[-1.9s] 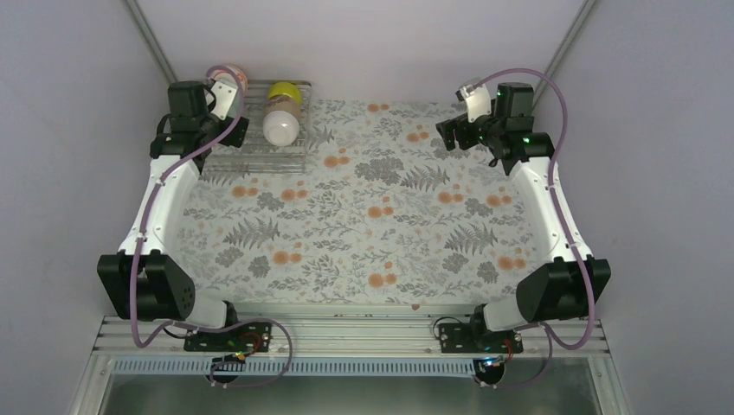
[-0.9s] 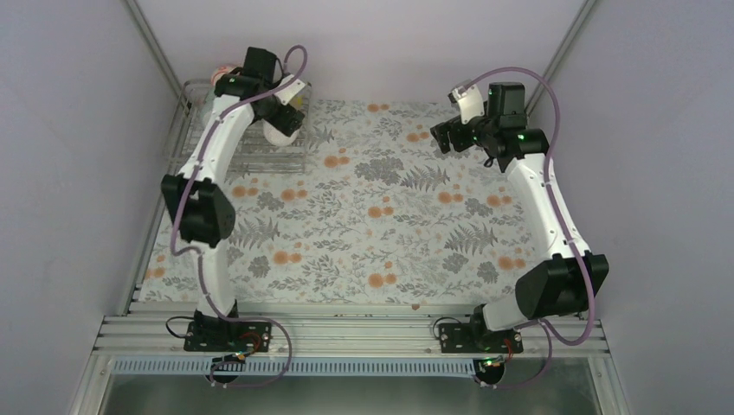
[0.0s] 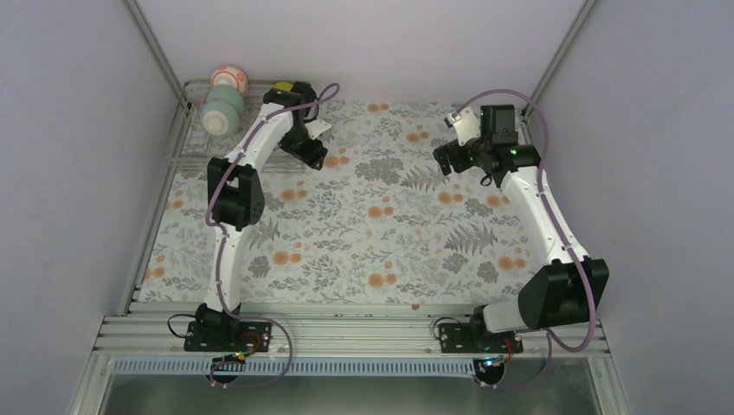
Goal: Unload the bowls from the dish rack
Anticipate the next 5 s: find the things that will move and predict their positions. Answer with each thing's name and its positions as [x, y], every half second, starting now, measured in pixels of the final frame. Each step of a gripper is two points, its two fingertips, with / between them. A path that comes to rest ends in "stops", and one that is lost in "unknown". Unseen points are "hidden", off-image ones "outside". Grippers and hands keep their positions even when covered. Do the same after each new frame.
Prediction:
wire dish rack: [242, 127] [253, 132] [282, 149] [304, 162] stops
lime yellow bowl: [284, 96] [293, 100] [322, 115] [343, 128] stops
pale green bowl: [219, 117] [232, 125] [263, 145] [284, 158] stops
pale green bowl: [224, 101] [235, 108] [265, 127] [286, 139] stops
orange patterned bowl: [229, 79] [238, 86] [266, 104] [286, 115] stops
robot's left gripper: [302, 157]/[320, 168] [314, 164]/[320, 167] [357, 187]/[361, 192] [370, 196]/[386, 218] [349, 140]/[369, 170] [233, 83]/[273, 105] [236, 100]/[273, 121] [237, 110]/[273, 130] [240, 113]/[276, 133] [244, 115]/[279, 135] [246, 115]/[281, 135]
robot's right gripper: [434, 155]/[467, 139] [436, 159]/[469, 142] [448, 156]/[484, 140] [466, 150]/[506, 136] [455, 159]/[491, 139] [400, 161]/[418, 133] [360, 181]/[367, 156] [353, 178]/[361, 152] [360, 171]/[371, 147] stops

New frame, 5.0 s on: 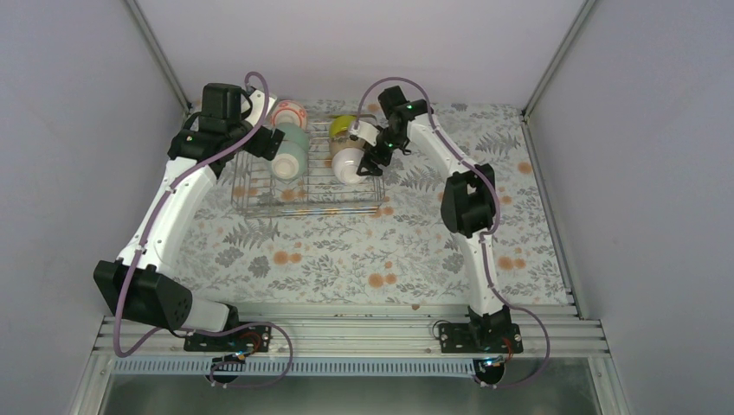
white bowl: [351, 166] [349, 166] [350, 166] [352, 158] [375, 115] hidden hidden hidden hidden hidden [443, 150]
robot's right gripper: [358, 175]/[366, 150] [355, 173]/[361, 156] [356, 172]/[361, 157] [360, 165]/[366, 150] [400, 119]/[413, 101] [448, 153]/[462, 139] [454, 147]/[467, 133] [462, 144]/[473, 130] [456, 154]/[466, 140] [446, 159]/[457, 144] [438, 181]/[451, 163]

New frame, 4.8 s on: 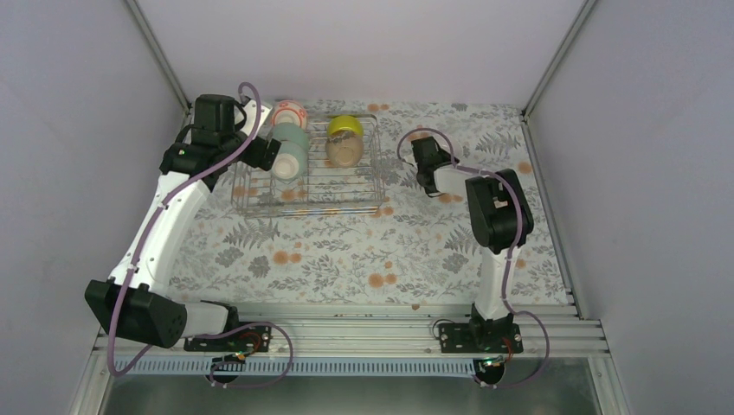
robot's left gripper: [244, 125]/[279, 145] [245, 127]/[279, 147] [244, 127]/[279, 147] [242, 131]/[276, 152] [243, 132]/[277, 153] [243, 132]/[277, 153] [244, 134]/[277, 154] [244, 135]/[278, 155] stops
robot's right gripper: [439, 177]/[452, 160] [426, 162]/[445, 142] [357, 129]/[373, 107] [343, 152]/[357, 132] [343, 156]/[358, 136] [344, 157]/[357, 139] [345, 161]/[356, 146] [344, 164]/[356, 148] [345, 172]/[353, 159] [345, 174]/[345, 173] [345, 177]/[346, 176]

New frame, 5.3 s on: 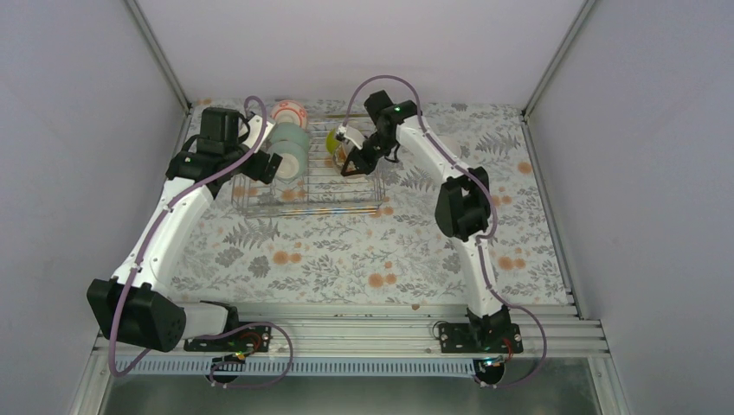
beige bowl: [347, 157] [388, 121] hidden hidden hidden [446, 146] stops
robot's right gripper: [344, 174]/[344, 173] [373, 137]/[374, 135] [443, 136]/[444, 135] [441, 153]/[442, 152] [439, 157]/[440, 156] [430, 160]/[440, 152] [434, 145]/[436, 144] [433, 153]/[434, 153] stops

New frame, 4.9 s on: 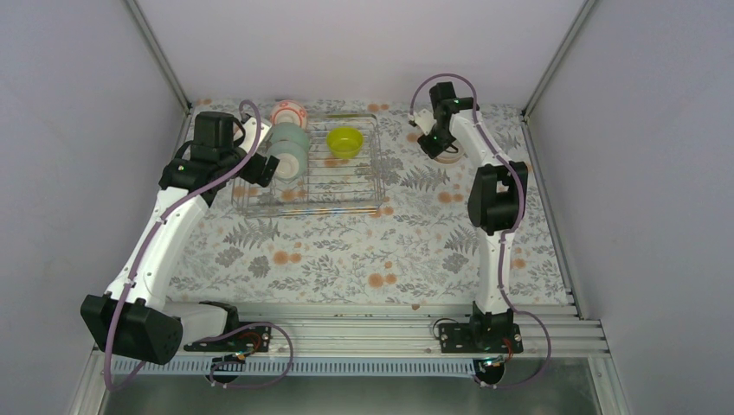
lime yellow bowl: [344, 142] [344, 142] [344, 142] [344, 142] [344, 141] [344, 140] hidden hidden [446, 142] stops
robot's right gripper: [430, 151]/[431, 151] [396, 139]/[408, 126] [348, 145]/[357, 129] [337, 167]/[344, 152] [336, 162]/[342, 151] [341, 157]/[341, 155] [349, 111]/[350, 110] [432, 119]/[433, 118] [436, 149]/[437, 149] stops

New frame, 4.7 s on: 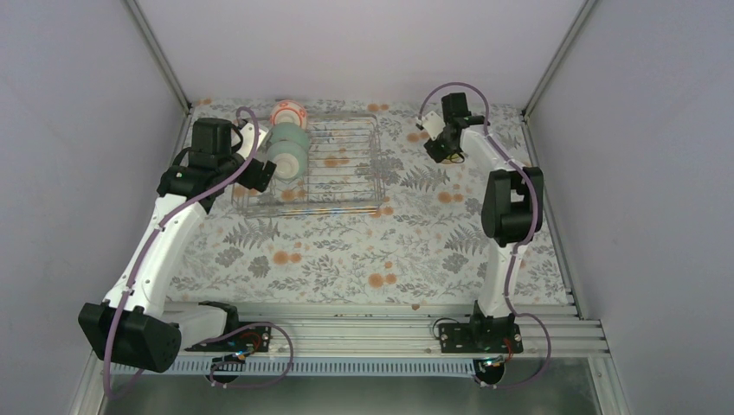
pale green bowl: [288, 160] [288, 160] [288, 160] [288, 160] [288, 160] [288, 160] [286, 159] [286, 157] [289, 152] [292, 146] [295, 141]
robot's left gripper: [239, 146]/[273, 166] [239, 146]/[273, 166] [241, 146]/[275, 166] [229, 143]/[265, 162] [229, 152]/[262, 169] [236, 152]/[267, 170] [242, 157]/[272, 174] [246, 159]/[275, 176] [248, 160]/[277, 177] [245, 159]/[275, 176] [240, 156]/[270, 174]
robot's right gripper: [434, 150]/[435, 150] [428, 152]/[441, 143] [401, 117]/[418, 101] [337, 143]/[349, 125] [309, 162]/[319, 153] [304, 161]/[315, 153] [293, 169]/[306, 159] [290, 172]/[304, 161] [290, 167]/[300, 160] [296, 167]/[305, 160] [306, 151]/[316, 143]

